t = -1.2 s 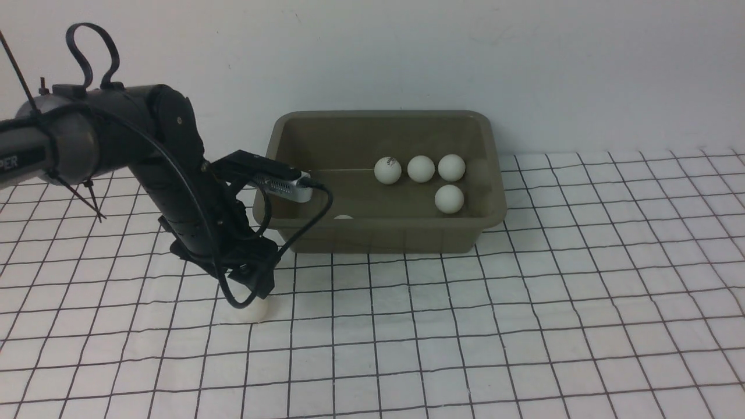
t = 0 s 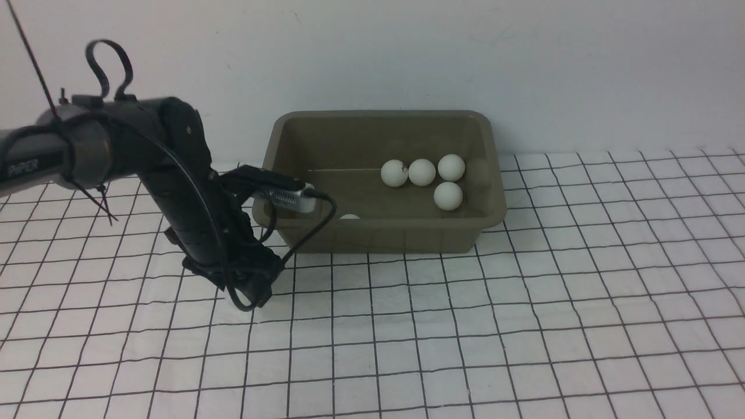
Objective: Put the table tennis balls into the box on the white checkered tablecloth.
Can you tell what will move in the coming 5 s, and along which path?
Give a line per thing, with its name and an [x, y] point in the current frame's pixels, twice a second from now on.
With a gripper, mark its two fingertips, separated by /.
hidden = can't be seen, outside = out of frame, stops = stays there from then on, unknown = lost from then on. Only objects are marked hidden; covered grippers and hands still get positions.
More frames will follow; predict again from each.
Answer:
white table tennis ball: hidden [258, 141] [309, 182] [311, 189] [310, 187] [310, 204] hidden hidden hidden hidden hidden
white table tennis ball: [349, 227] [342, 227] [354, 227] [381, 226] [406, 228] [423, 228] [416, 228] [404, 226] [397, 226] stops
robot's left gripper: [220, 188]/[247, 200] [299, 151]/[322, 163] [327, 176]/[354, 195] [314, 113]/[322, 119] [232, 29]/[232, 29] [158, 226]/[158, 226] [127, 384]/[127, 384] outside outside [20, 398]/[20, 398] [21, 399]/[21, 399]

